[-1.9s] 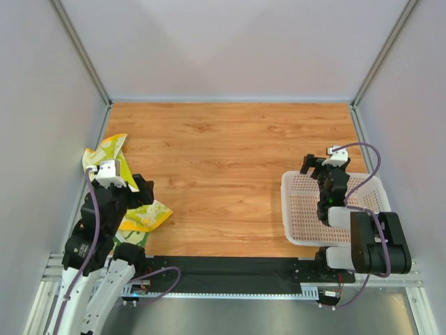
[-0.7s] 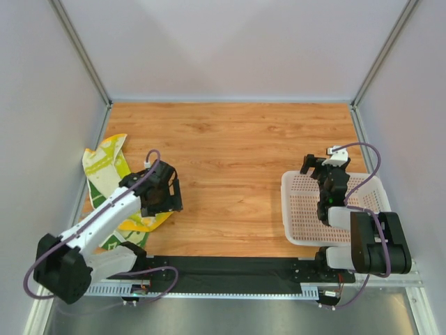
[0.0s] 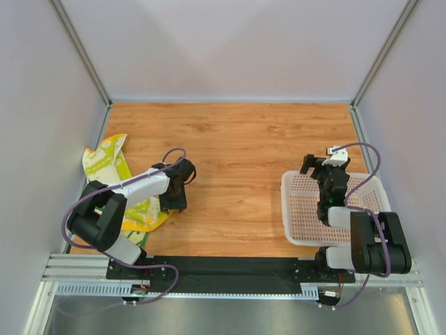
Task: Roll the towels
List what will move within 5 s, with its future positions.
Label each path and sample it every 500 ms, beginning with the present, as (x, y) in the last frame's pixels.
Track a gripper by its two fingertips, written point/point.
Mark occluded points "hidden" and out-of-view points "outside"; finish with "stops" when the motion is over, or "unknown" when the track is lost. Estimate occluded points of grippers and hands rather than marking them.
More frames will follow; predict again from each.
yellow-green patterned towel: (124, 186) (124, 185) (170, 180) (193, 177) (193, 177) (193, 177) (193, 177) (193, 177) (193, 177) (192, 178) (195, 182)
robot's left gripper: (168, 212)/(179, 211) (173, 207)/(173, 207) (228, 164)/(228, 164) (227, 159)/(245, 162) (174, 168)/(193, 171) (139, 177)/(166, 178) (131, 190)/(158, 189) (129, 189)/(156, 188) stops
robot's right gripper: (306, 156)/(329, 158) (306, 156)/(329, 158) (306, 156)/(329, 158) (306, 156)/(329, 158) (306, 156)/(329, 158) (309, 132)/(334, 134) (243, 164)/(263, 161) (225, 212)/(244, 209) (216, 213)/(230, 209) (223, 214)/(225, 213) (253, 219)/(262, 215)

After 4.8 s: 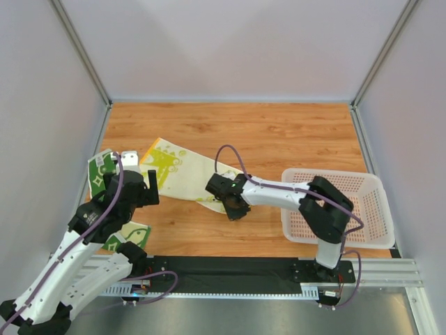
yellow-green patterned towel: (192, 178) (200, 188) (206, 194) (201, 193) (197, 191) (195, 191) (195, 191) (195, 191) (197, 189) (207, 184) (215, 181)
robot's left gripper: (127, 189)/(154, 188) (139, 172)/(165, 170) (153, 150)/(173, 146) (161, 152)/(176, 150) (157, 152)/(157, 152) (134, 167)/(149, 160) (127, 177)/(144, 168) (127, 189)/(145, 182) (128, 190)/(146, 183) (147, 205)/(162, 197) (152, 217)/(164, 211)
robot's right gripper: (238, 217)/(238, 217) (254, 221)/(278, 212) (253, 208)/(277, 203) (252, 210)/(275, 204) (251, 207)/(272, 202) (240, 195)/(259, 193) (247, 221)/(263, 220) (248, 217)/(257, 216) (255, 208)/(255, 208) (270, 185)/(270, 185) (279, 177)/(279, 177)

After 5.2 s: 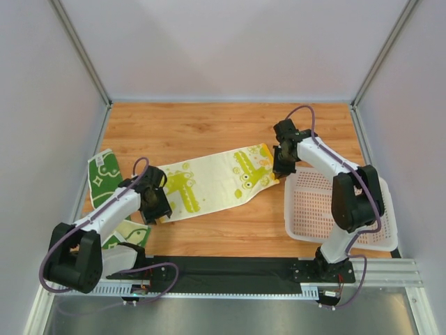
yellow-green patterned towel: (215, 181) (215, 181) (214, 182) (210, 185) (207, 180) (207, 175) stops
robot's left gripper: (156, 222)/(168, 216) (158, 220)/(165, 217) (159, 210)/(159, 210) (147, 202)/(147, 202) (144, 187)/(144, 187) (145, 175)/(145, 175) (146, 172)/(146, 172) (142, 170)/(146, 165) (132, 176)/(138, 171) (132, 192)/(139, 187) (134, 194)/(141, 190)
robot's right gripper: (277, 178)/(277, 178) (276, 178)/(276, 178) (274, 185)/(274, 185) (272, 201)/(272, 201) (268, 177)/(268, 177) (268, 170)/(268, 170) (265, 161)/(269, 163) (272, 136)/(281, 142) (261, 158)/(271, 162) (266, 173)/(278, 177) (263, 177)/(273, 180)

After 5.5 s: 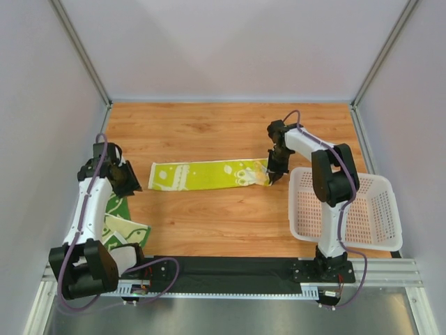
yellow-green patterned towel: (210, 174) (221, 173) (212, 174) (204, 175) (196, 176) (193, 177) stops
robot's left gripper: (134, 193)/(141, 189) (137, 191)/(144, 187) (136, 191)/(143, 188) (135, 191)/(142, 187) (135, 191)/(141, 188) (134, 191)/(141, 188) (133, 191)/(140, 188) (158, 187)/(165, 186) (178, 174)/(186, 173) (185, 179)/(193, 179) (186, 173)/(188, 173)
robot's right gripper: (272, 183)/(272, 183) (281, 166)/(281, 166) (247, 153)/(247, 153) (212, 161)/(212, 161) (193, 172)/(193, 172) (176, 175)/(177, 174) (173, 172)/(191, 169) (228, 165)/(242, 165) (228, 183)/(237, 183) stops

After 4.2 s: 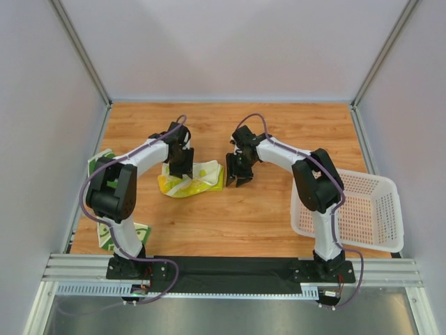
yellow-green patterned towel: (192, 178) (191, 177) (191, 175) (191, 175) (191, 175) (191, 175) (190, 175) (196, 177) (200, 181) (201, 181) (204, 185)
robot's left gripper: (183, 177)/(192, 177) (187, 178)/(190, 178) (186, 164)/(186, 164) (176, 149)/(176, 149) (155, 158)/(166, 156) (153, 183)/(164, 180) (161, 184)/(162, 184) (166, 170)/(167, 170) (153, 185)/(159, 184) (165, 172)/(171, 171) (173, 184)/(178, 184)
robot's right gripper: (228, 185)/(236, 185) (228, 185)/(236, 185) (227, 185)/(235, 186) (227, 185)/(234, 185) (221, 183)/(230, 184) (213, 175)/(225, 177) (218, 186)/(220, 186) (224, 193)/(224, 193) (227, 196)/(239, 195) (224, 171)/(227, 171) (231, 187)/(232, 187)

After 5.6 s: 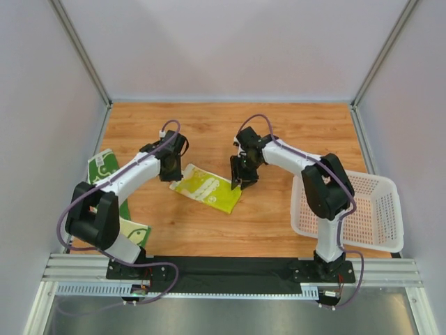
yellow-green patterned towel: (207, 188) (207, 188) (207, 188) (207, 188) (207, 189) (209, 192) (211, 195) (213, 195) (216, 198) (218, 203) (215, 204)
robot's left gripper: (171, 180)/(177, 180) (195, 184)/(211, 189) (230, 204)/(241, 211) (228, 206)/(238, 213) (229, 208)/(229, 209) (231, 209)/(231, 209) (228, 213)/(228, 213) (229, 214)/(229, 214) (233, 221)/(233, 221) (236, 223)/(236, 223) (226, 222)/(226, 222)
robot's right gripper: (233, 188)/(241, 188) (257, 167)/(276, 167) (277, 184)/(296, 185) (278, 186)/(297, 187) (275, 187)/(295, 188) (250, 189)/(266, 197) (235, 196)/(250, 204) (240, 197)/(240, 197) (244, 195)/(255, 198) (252, 179)/(267, 181) (251, 185)/(264, 187)

